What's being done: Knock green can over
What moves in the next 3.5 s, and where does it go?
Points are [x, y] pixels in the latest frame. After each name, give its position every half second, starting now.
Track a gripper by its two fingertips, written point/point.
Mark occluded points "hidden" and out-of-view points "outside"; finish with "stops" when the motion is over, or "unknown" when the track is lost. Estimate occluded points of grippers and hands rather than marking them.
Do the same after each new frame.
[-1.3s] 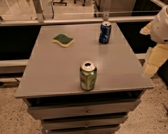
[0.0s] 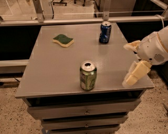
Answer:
green soda can: [88, 76] [88, 76] [88, 76] [83, 72] [72, 66] [69, 65] [68, 65] [67, 65]
robot gripper: [124, 47]/[125, 85] [113, 50]/[111, 87] [101, 54]/[97, 88] [91, 48]/[83, 80] [81, 40]/[71, 70] [81, 36]/[70, 65] [93, 35]/[85, 65] [106, 36]/[101, 68]

